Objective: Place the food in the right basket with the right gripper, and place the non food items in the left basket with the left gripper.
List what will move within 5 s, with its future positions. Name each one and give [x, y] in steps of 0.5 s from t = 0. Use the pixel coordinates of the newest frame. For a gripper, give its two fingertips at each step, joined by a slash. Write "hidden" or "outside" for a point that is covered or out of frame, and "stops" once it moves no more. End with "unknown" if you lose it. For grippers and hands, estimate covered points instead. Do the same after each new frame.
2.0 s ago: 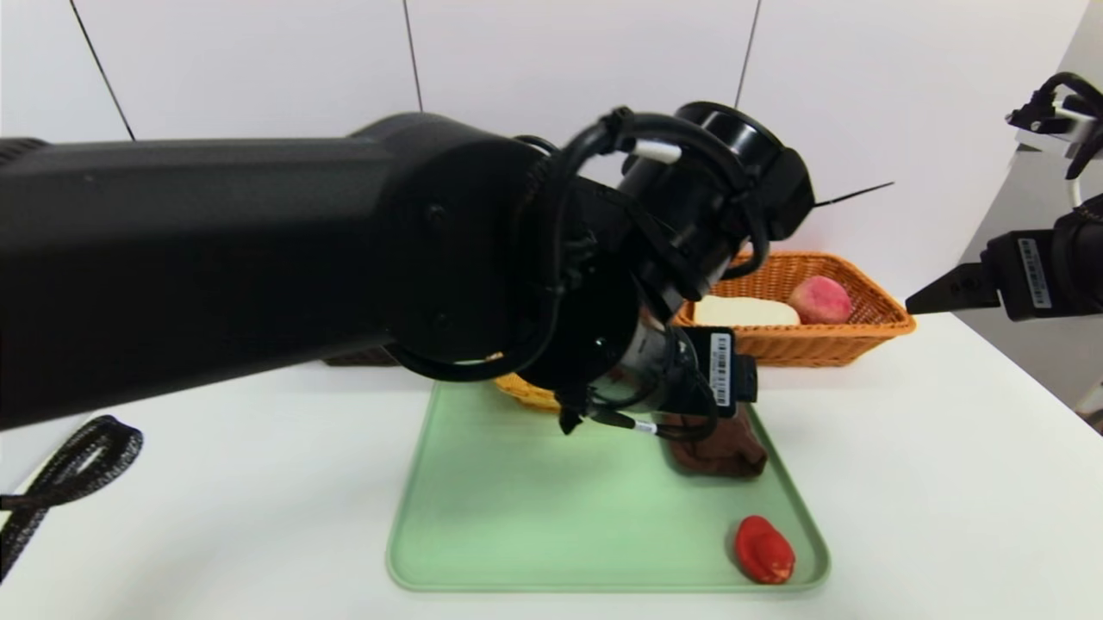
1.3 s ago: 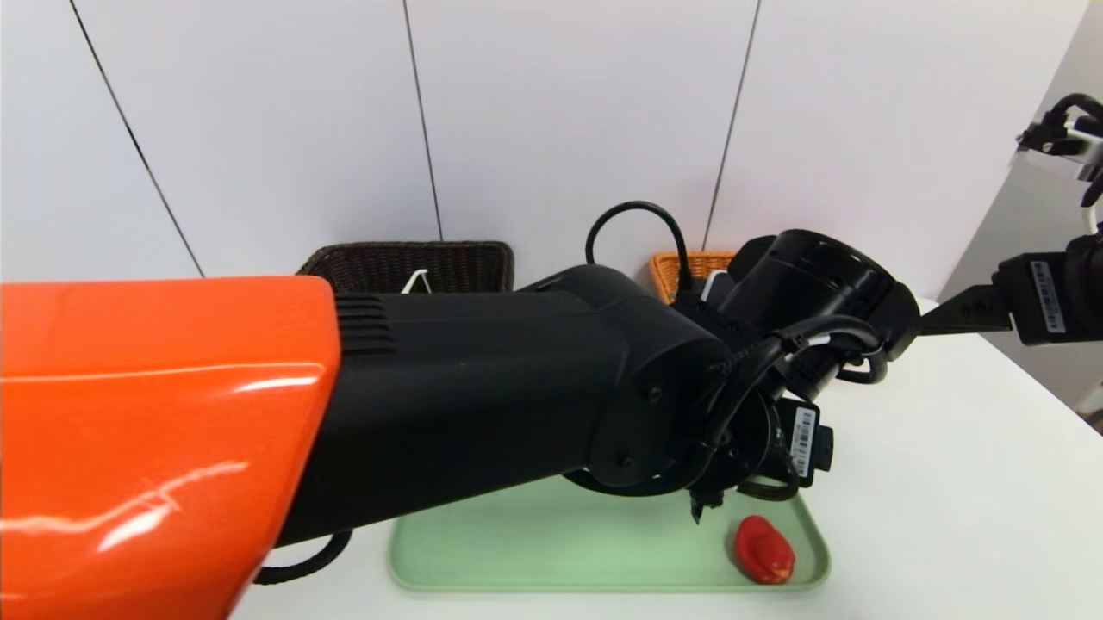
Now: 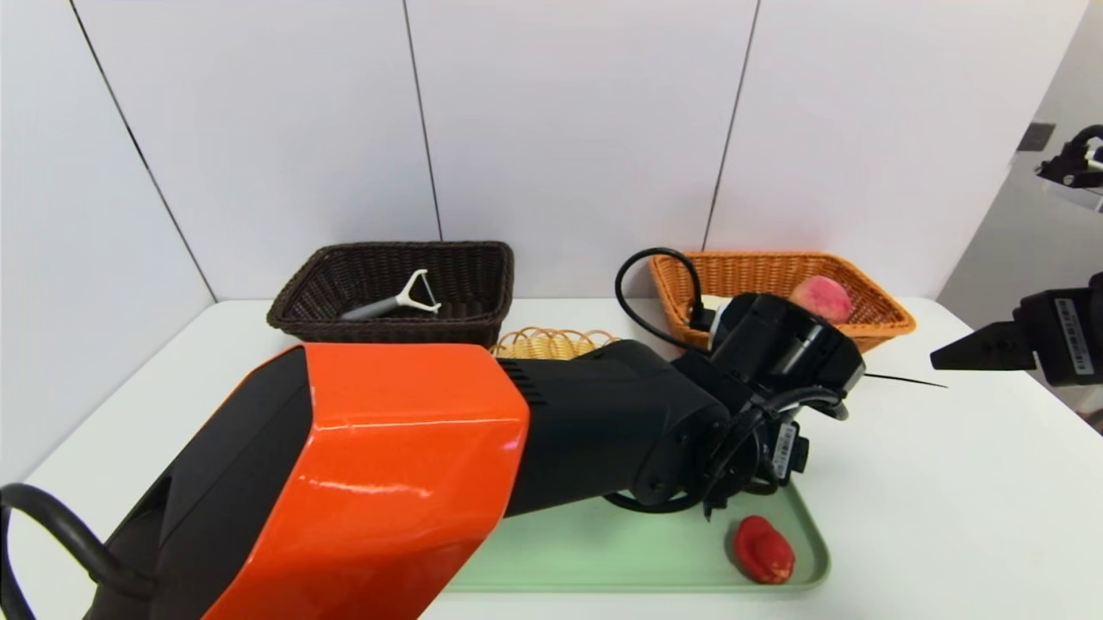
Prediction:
brown cloth: hidden hidden hidden hidden hidden [654, 314] [476, 225] [416, 222] [427, 250] [438, 279] [448, 303]
robot's left gripper: [682, 407]/[778, 436] [672, 406]/[761, 435] [688, 413]/[741, 431] [714, 407]/[728, 412] [736, 400]/[752, 406] [656, 311]/[672, 315] [483, 228]/[497, 230] [418, 226]/[430, 228] [436, 248]/[446, 251] [440, 273]/[466, 280] [424, 261]/[476, 274]

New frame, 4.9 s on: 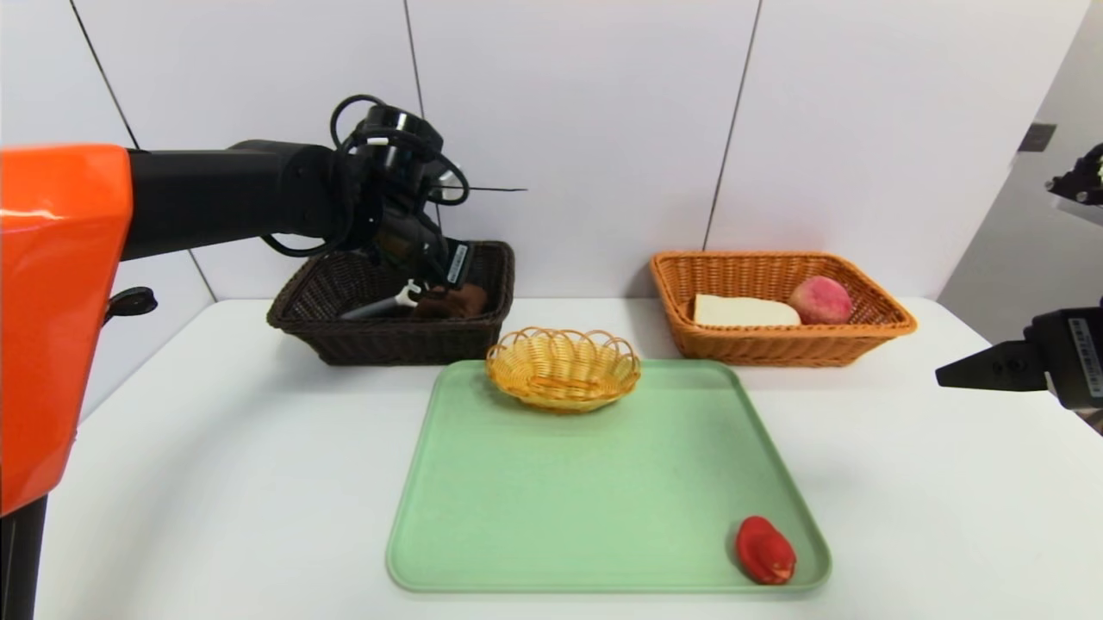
robot's left gripper: [428, 266]/[477, 279] [431, 219]/[498, 234] [570, 243]/[669, 264] [689, 371]/[817, 431] [735, 433]/[850, 529] [750, 467]/[855, 566] [741, 472]/[839, 565] [734, 489]/[827, 583] [731, 495]/[823, 588] [732, 484]/[823, 574] [723, 483]/[810, 571]
robot's right gripper: [946, 381]/[1067, 369] [947, 381]/[1068, 369] [952, 380]/[1074, 369] [961, 382]/[1083, 371] [964, 383]/[1087, 372] [966, 392]/[1089, 382] [968, 394]/[1093, 386] [971, 397]/[1096, 388] stops

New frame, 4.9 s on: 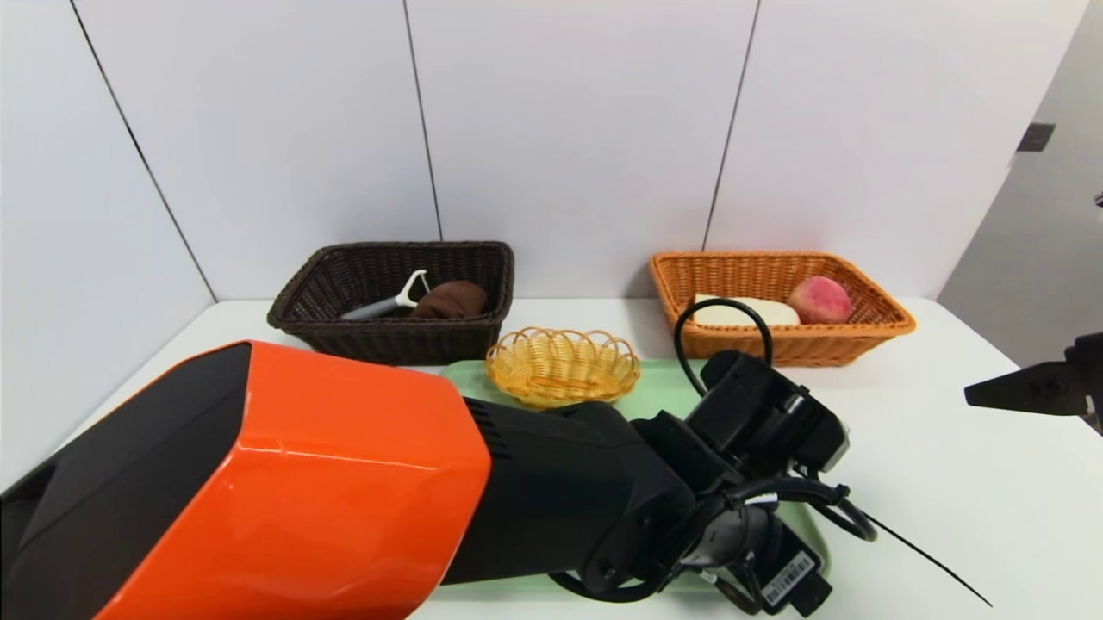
small red oval object: hidden hidden hidden hidden hidden hidden hidden hidden hidden [453, 243] [413, 280]
robot's left gripper: [724, 483]/[812, 571] [721, 485]/[808, 572] [717, 482]/[803, 568] [713, 474]/[798, 557] [708, 475]/[791, 556] [729, 495]/[766, 531] [732, 478]/[766, 509] [700, 390]/[734, 415] [552, 239]/[582, 248] [430, 222]/[455, 225] [404, 265]/[427, 267]
robot's right gripper: [976, 400]/[1101, 392] [980, 403]/outside [985, 403]/outside [984, 403]/outside [982, 403]/outside [972, 392]/[1097, 385] [965, 390]/[1088, 384] [959, 392]/[1082, 386] [949, 392]/[1070, 385] [934, 389]/[1052, 382] [932, 390]/[1050, 383]

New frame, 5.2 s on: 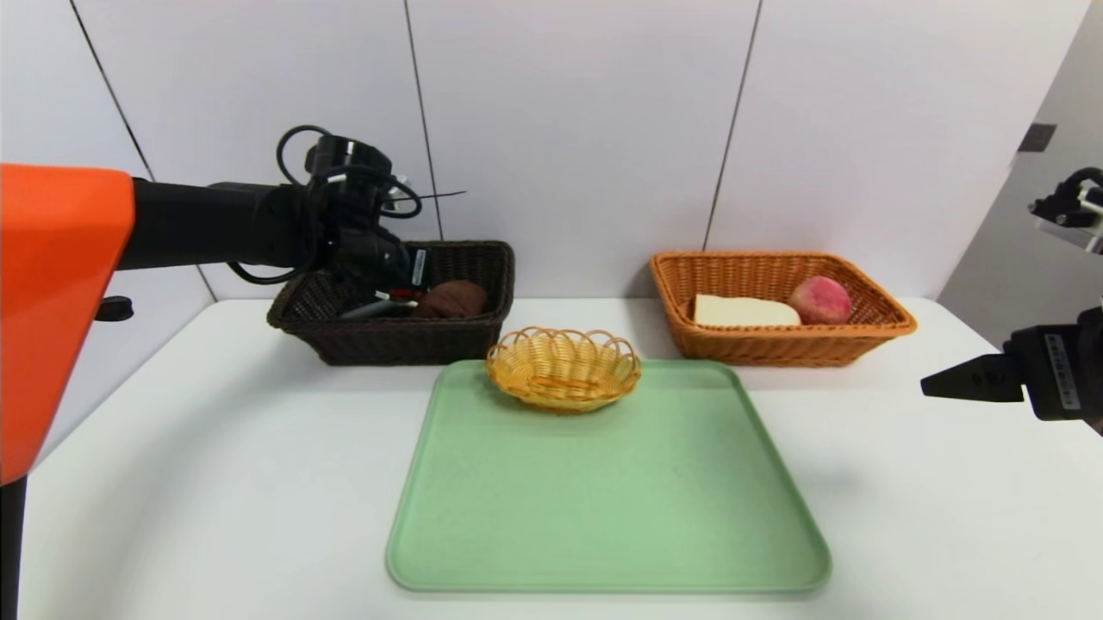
small red oval object: [396, 294] [395, 307] [393, 319] stops
robot's left gripper: [405, 275]/[428, 277] [399, 283]/[437, 285] [380, 266]/[436, 267] [339, 242]/[410, 236] [218, 281]/[315, 279] outside/[110, 460] outside outside outside outside outside
robot's right gripper: [932, 391]/[1050, 384] [932, 391]/[1050, 384] [933, 389]/[1051, 382] [938, 377]/[1057, 370] [1039, 380]/outside outside outside outside outside outside outside

